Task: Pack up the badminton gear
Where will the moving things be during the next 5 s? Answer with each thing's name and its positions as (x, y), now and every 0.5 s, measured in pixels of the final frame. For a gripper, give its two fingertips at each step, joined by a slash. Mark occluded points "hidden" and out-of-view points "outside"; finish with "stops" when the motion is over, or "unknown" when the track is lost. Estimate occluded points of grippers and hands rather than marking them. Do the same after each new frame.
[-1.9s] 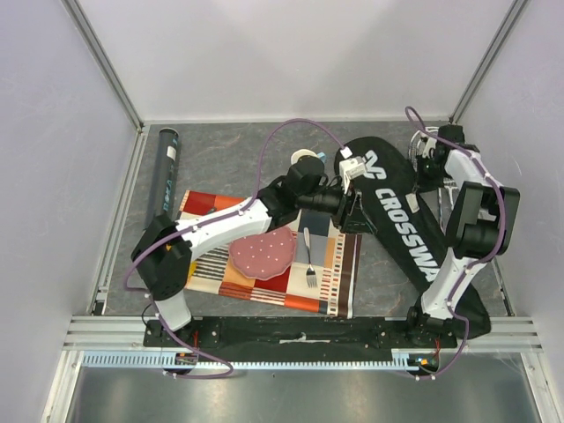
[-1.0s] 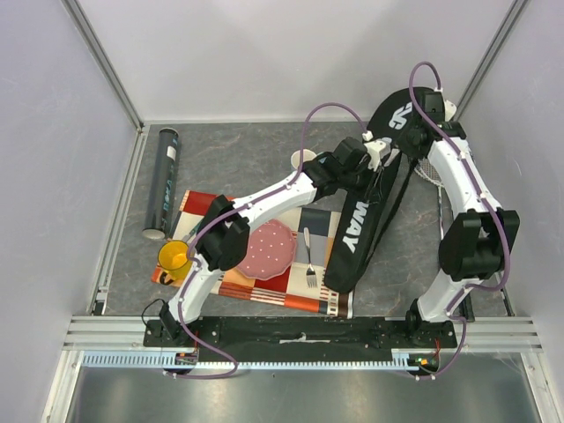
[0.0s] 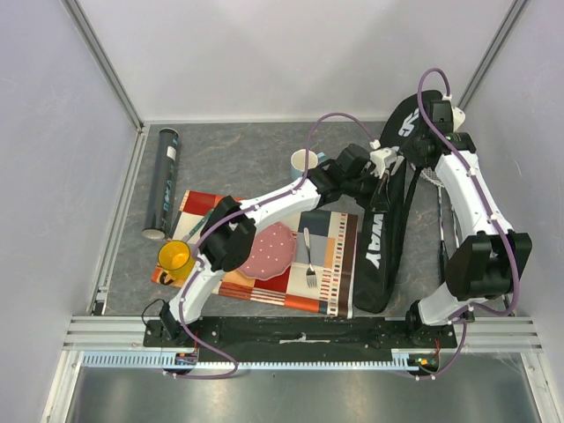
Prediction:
black racket bag: (390, 199) (387, 203) (385, 198) (383, 199) (382, 200) (379, 201) (378, 203) (379, 201) (380, 199) (377, 202) (377, 205)
robot's left gripper: (390, 209)/(390, 209) (381, 209)/(381, 209) (380, 202)/(380, 202) (378, 205)/(378, 205) (377, 207)/(377, 207) (375, 208)/(375, 208) (373, 211)/(373, 211) (373, 210)/(373, 210) (360, 212)/(369, 212) (362, 198)/(373, 201) (353, 203)/(369, 206)
robot's right gripper: (408, 156)/(408, 156) (391, 162)/(414, 175) (409, 192)/(429, 210) (392, 202)/(404, 214) (389, 178)/(389, 178) (342, 184)/(357, 187) (360, 189)/(388, 193) (377, 209)/(393, 212) (391, 206)/(391, 206) stops

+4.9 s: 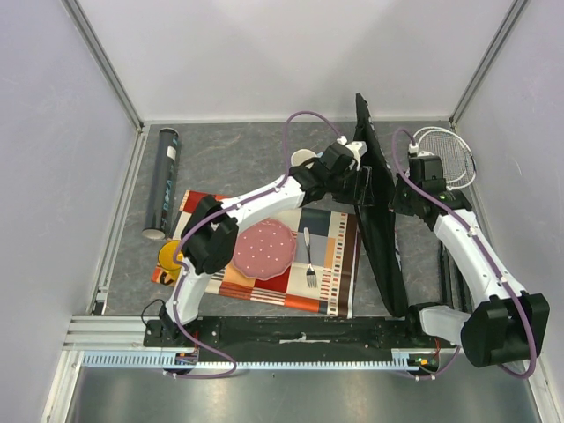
black racket bag: (378, 206) (375, 204) (375, 187) (375, 173) (378, 172) (380, 174) (379, 179) (374, 182) (369, 185) (366, 185) (363, 184)
white badminton racket: (455, 215) (455, 215) (455, 215) (455, 215) (455, 215) (456, 216) (458, 204) (450, 186) (413, 174) (408, 176) (412, 181)
robot's left gripper: (359, 200)/(373, 203) (364, 198)/(375, 199) (363, 199)/(363, 199) (367, 168)/(367, 168) (369, 170)/(369, 170) (376, 175)/(376, 175) (377, 179)/(377, 179) (370, 180)/(370, 180) stops
robot's right gripper: (391, 205)/(391, 205) (388, 205)/(388, 205) (390, 205)/(390, 205) (403, 176)/(430, 189) (447, 224)/(466, 233) (454, 233)/(464, 236) (457, 221)/(457, 221) (453, 192)/(453, 192) (411, 179)/(411, 179) (405, 179)/(405, 179) (411, 182)/(411, 182)

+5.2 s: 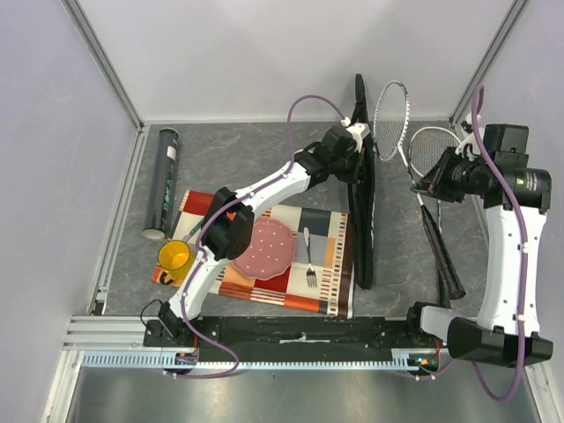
black racket bag: (361, 183) (360, 181) (356, 160) (280, 127) (237, 167) (249, 177) (256, 172) (260, 179) (259, 177) (279, 166) (324, 148)
white badminton racket: (413, 182) (413, 175) (401, 152) (357, 132) (308, 139) (306, 157) (301, 178) (278, 173) (260, 167) (280, 159) (324, 145)
robot's left gripper: (366, 178)/(366, 178) (364, 178)/(364, 178) (366, 151)/(366, 151) (273, 116)/(273, 116) (230, 160)/(230, 160) (235, 164)/(235, 164) (241, 161)/(241, 161) (250, 170)/(250, 170) (250, 165)/(250, 165) (255, 165)/(255, 165) (313, 140)/(313, 140)
robot's right gripper: (413, 187)/(413, 187) (414, 181)/(414, 181) (407, 162)/(407, 162) (362, 145)/(362, 145) (319, 153)/(319, 153) (317, 170)/(317, 170) (309, 191)/(309, 191) (274, 176)/(274, 176) (252, 164)/(252, 164) (261, 166)/(261, 166) (315, 144)/(315, 144)

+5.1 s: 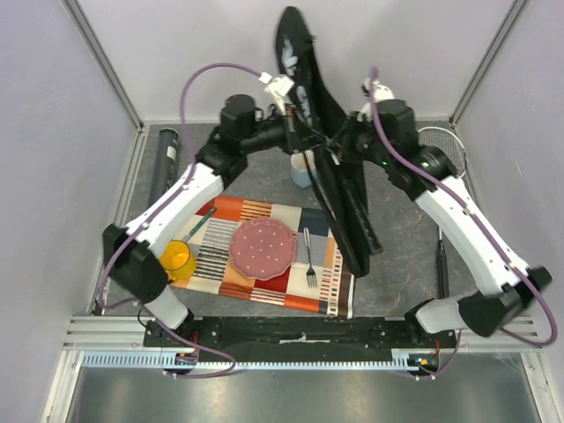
black racket bag: (330, 145) (385, 191) (384, 199) (385, 202) (381, 205) (376, 207) (377, 208) (378, 207) (378, 204) (376, 204) (381, 175)
white badminton racket: (330, 144) (387, 187) (384, 196) (383, 199) (376, 203) (369, 205) (370, 205) (372, 204) (372, 202) (371, 202) (377, 171)
white badminton racket: (439, 213) (439, 213) (439, 213) (439, 213) (439, 213) (440, 213) (443, 212) (434, 202) (427, 175) (427, 177) (420, 147)
robot's left gripper: (327, 140)/(327, 140) (385, 188)/(385, 188) (381, 196)/(381, 196) (377, 195)/(377, 195) (378, 194)/(378, 194) (374, 193)/(374, 193) (377, 195)/(377, 195) (380, 192)/(380, 192) (378, 187)/(378, 187) (377, 188)/(377, 188) (372, 145)/(372, 145)
robot's right gripper: (329, 144)/(329, 144) (385, 195)/(385, 195) (382, 202)/(382, 202) (378, 206)/(388, 209) (405, 170)/(434, 180) (441, 209)/(464, 225) (441, 216)/(446, 218) (436, 202)/(436, 202) (420, 180)/(420, 180) (424, 181)/(424, 181) (421, 154)/(421, 154)

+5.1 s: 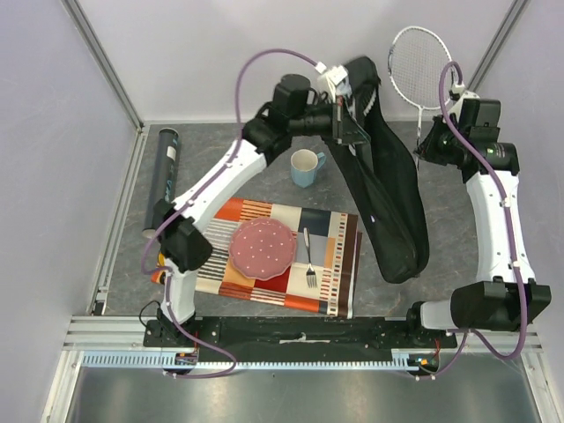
black racket bag: (382, 172) (291, 134) (269, 151) (254, 167) (261, 174) (265, 171) (351, 169) (393, 198) (394, 213) stops
white badminton racket: (378, 167) (287, 130) (266, 147) (251, 164) (259, 171) (263, 169) (349, 166) (392, 196) (394, 210) stops
white badminton racket: (419, 144) (352, 138) (335, 162) (317, 184) (291, 185) (281, 176) (359, 178) (399, 197) (398, 205) (394, 207) (393, 208)
robot's left gripper: (368, 138)/(368, 138) (278, 124)/(278, 124) (244, 148)/(244, 148) (244, 151)/(244, 151) (257, 152)/(257, 152) (273, 155)/(273, 155) (365, 163)/(365, 163) (405, 201)/(405, 201) (385, 205)/(385, 205) (378, 206)/(378, 206) (377, 205)/(377, 205)
robot's right gripper: (418, 151)/(418, 151) (356, 144)/(356, 144) (334, 163)/(334, 163) (317, 191)/(317, 191) (283, 185)/(283, 185) (273, 178)/(273, 178) (362, 174)/(362, 174) (407, 198)/(407, 198) (400, 198)/(400, 198) (374, 208)/(392, 206) (366, 232)/(389, 234)

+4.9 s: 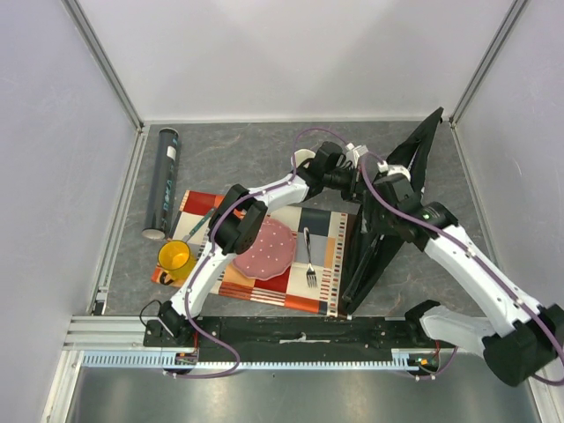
robot's right gripper: (364, 224)/(387, 225) (366, 257)/(378, 260) (374, 255)/(378, 256) (368, 244)/(384, 247) (405, 176)/(433, 186) (423, 161)/(433, 169) (423, 146)/(428, 149) (420, 145)/(421, 147) (419, 142)/(421, 145) stops

